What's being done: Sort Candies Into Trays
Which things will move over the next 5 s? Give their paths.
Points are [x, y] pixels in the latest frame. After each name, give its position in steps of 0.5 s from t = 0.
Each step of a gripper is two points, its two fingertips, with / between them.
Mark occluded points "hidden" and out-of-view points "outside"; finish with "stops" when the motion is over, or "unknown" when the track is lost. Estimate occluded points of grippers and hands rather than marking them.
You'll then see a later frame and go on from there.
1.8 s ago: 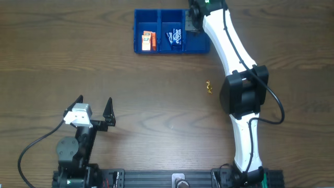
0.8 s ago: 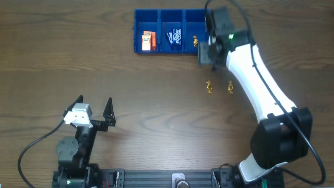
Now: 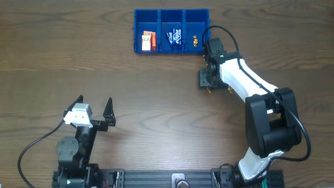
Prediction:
gold-wrapped candy: [209, 87] [209, 87] hidden hidden hidden hidden [192, 44] stops
robot's right gripper: [203, 83]/[216, 83] [204, 86]/[216, 86] [209, 86]/[211, 86] [217, 38]/[220, 38] [200, 19]/[203, 19] [195, 21]/[203, 21] [198, 23]/[223, 24] [224, 61]/[251, 61] [222, 82]/[245, 83] [220, 84]/[243, 84] [220, 86]/[242, 86]

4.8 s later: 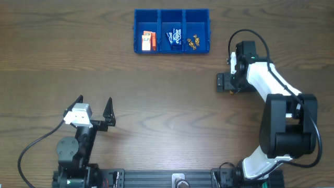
gold-wrapped candy: [230, 87] [230, 87] [230, 87] [230, 87] hidden hidden hidden hidden hidden [192, 33] [191, 31]
robot's right gripper: [220, 86]/[242, 87] [221, 85]/[241, 85] [223, 86]/[240, 86] [227, 86]/[236, 86] [229, 86]/[233, 86] [227, 83]/[230, 83] [212, 12]/[217, 12] [195, 24]/[198, 24] [194, 24]/[197, 24] [187, 23]/[211, 25] [242, 22]/[278, 25]

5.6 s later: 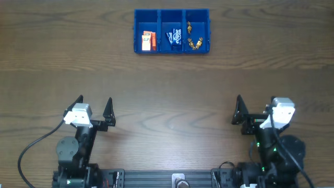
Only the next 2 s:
robot's right gripper: [240, 95]/[271, 96] [233, 93]/[263, 90] [229, 95]/[257, 92] stops

